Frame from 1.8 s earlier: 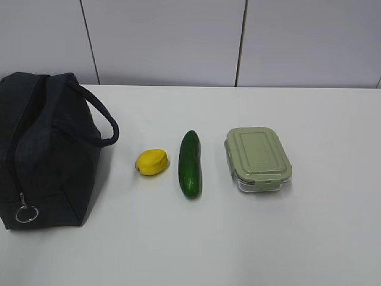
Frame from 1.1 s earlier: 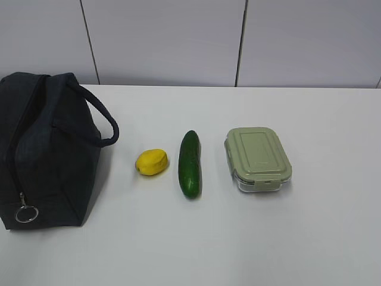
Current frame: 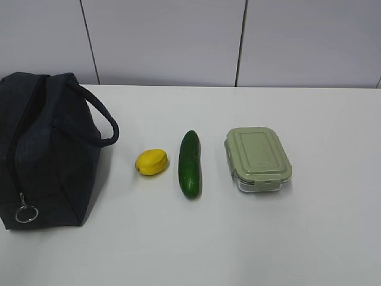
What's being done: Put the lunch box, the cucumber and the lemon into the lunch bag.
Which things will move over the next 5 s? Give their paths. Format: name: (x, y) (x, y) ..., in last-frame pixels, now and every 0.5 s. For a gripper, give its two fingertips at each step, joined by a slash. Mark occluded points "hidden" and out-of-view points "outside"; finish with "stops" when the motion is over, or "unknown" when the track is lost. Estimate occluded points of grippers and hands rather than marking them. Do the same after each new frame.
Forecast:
robot's right gripper: outside outside outside outside outside (300, 146)/(310, 153) (341, 103)/(350, 119) (328, 123)/(339, 142) (305, 126)/(317, 141) (283, 135)/(293, 147) (275, 143)/(286, 155)

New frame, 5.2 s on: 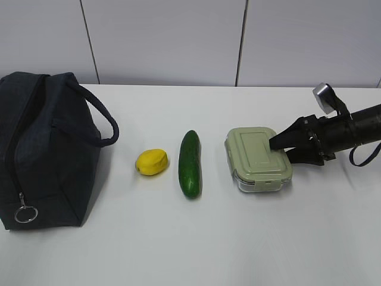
lunch box with green lid: (258, 159) (258, 159) (257, 159) (253, 160) (249, 162) stops
robot's right gripper: (271, 146)/(282, 158) (265, 145)/(275, 156) (262, 151)/(272, 163) (256, 152)/(266, 164) (257, 154)/(265, 162) stops

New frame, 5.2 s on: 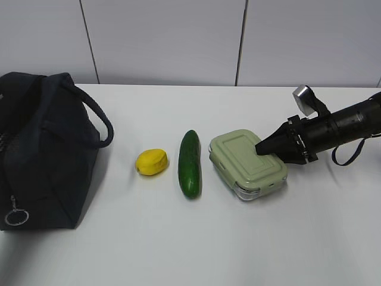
dark navy lunch bag: (46, 151) (35, 135) (40, 127) (38, 127) (37, 127) (45, 129) (64, 135) (75, 141) (81, 142) (90, 138) (90, 136)
lunch box with green lid: (248, 164) (248, 164) (248, 159) (236, 142) (224, 125) (208, 107) (193, 94) (180, 90) (164, 88) (164, 86) (163, 92)
robot's left gripper: outside outside outside outside outside (5, 94)/(6, 94) (34, 99)/(35, 99) (64, 107)/(64, 107) (70, 107)/(71, 107) (74, 104)/(75, 104) (76, 92)/(76, 92)
robot's right gripper: (259, 153)/(266, 160) (259, 153)/(266, 161) (260, 149)/(267, 157) (261, 135)/(268, 142) (239, 113)/(247, 122) (218, 91)/(226, 101) (204, 78)/(212, 88) (187, 75)/(195, 87) (180, 71)/(188, 84) (179, 69)/(187, 82) (176, 78)/(185, 90)

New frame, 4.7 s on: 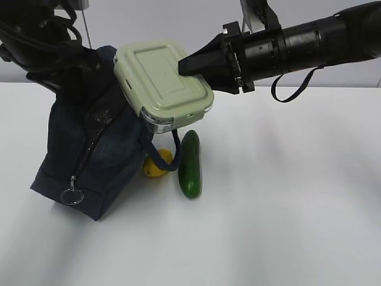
dark navy lunch bag: (93, 137) (88, 135) (83, 133) (80, 131) (80, 131) (79, 135) (81, 137) (78, 142) (76, 147) (75, 151) (84, 157)
lunch box with green lid: (164, 86) (162, 95) (161, 105) (154, 111) (148, 110) (134, 113) (119, 113) (98, 132) (88, 142) (87, 150) (101, 159)
yellow lemon: (157, 163) (157, 163) (158, 163) (158, 163) (157, 162) (156, 160) (156, 159) (155, 157) stops
robot's left gripper: (76, 99)/(77, 100) (81, 91)/(81, 91) (84, 90)/(85, 90) (84, 90)/(85, 90) (89, 90)/(90, 90) (87, 94)/(88, 94) (95, 97)/(95, 97) (97, 100)/(97, 100) (99, 106)/(99, 106) stops
robot's right gripper: (179, 70)/(187, 82) (175, 80)/(183, 92) (176, 88)/(184, 98) (164, 95)/(174, 104) (161, 93)/(172, 102) (144, 97)/(154, 107) (128, 93)/(141, 102) (102, 112)/(115, 121) (82, 125)/(97, 133) (84, 129)/(99, 136) (80, 132)/(97, 139)

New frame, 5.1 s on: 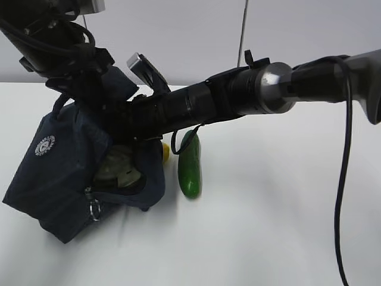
dark navy lunch bag: (85, 158) (84, 157) (81, 153) (78, 150) (71, 147) (67, 146) stops
lunch box with green lid: (103, 161) (100, 164) (94, 162) (88, 161) (77, 162) (71, 162) stops
green cucumber: (190, 164) (190, 164) (190, 164) (190, 164) (190, 164) (190, 164) (190, 164) (188, 164) (187, 158) (186, 145) (174, 107)
robot's left gripper: (100, 108)/(100, 108) (94, 105)/(95, 105) (85, 102)/(86, 102) (73, 100)/(73, 100) (58, 101)/(59, 101) (49, 100)/(49, 100) stops
robot's right gripper: (80, 132)/(97, 139) (96, 124)/(111, 134) (131, 93)/(143, 106) (166, 90)/(181, 98) (178, 129)/(197, 129) (182, 144)/(204, 141) (178, 151)/(200, 149) (173, 164)/(194, 162) (178, 168)/(193, 166) (179, 151)/(193, 150) (171, 108)/(185, 109)

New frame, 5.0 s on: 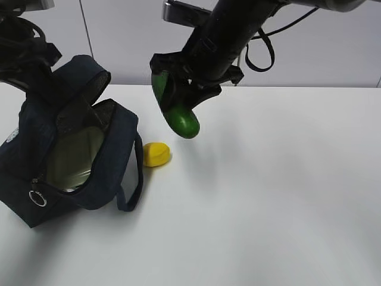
dark navy lunch bag: (67, 145) (67, 145) (67, 145) (67, 145) (67, 145) (67, 145) (67, 145) (67, 145) (67, 145) (62, 144) (57, 143)
lunch box with green lid: (71, 161) (71, 161) (71, 161) (71, 161) (71, 161) (71, 161) (71, 161) (71, 161) (71, 161) (67, 161) (63, 160)
green cucumber: (173, 104) (139, 117) (115, 119) (104, 135) (95, 133) (85, 131) (82, 133) (60, 160) hidden hidden hidden
robot's left gripper: (48, 100)/(49, 100) (48, 100)/(49, 100) (48, 100)/(49, 100) (48, 100)/(49, 100) (49, 100)/(49, 100) (49, 101)/(49, 101) (49, 101)/(49, 101) (48, 101)/(49, 101) (48, 102)/(48, 102) (40, 102)/(41, 102) (28, 100)/(29, 100)
robot's right gripper: (169, 107)/(183, 108) (131, 119)/(143, 124) (108, 119)/(119, 128) (96, 133)/(108, 142) (82, 127)/(94, 136) (76, 125)/(87, 133) (70, 126)/(88, 139) (68, 127)/(86, 141) (94, 107)/(111, 120) (158, 132)/(173, 125) (148, 154)/(152, 133)

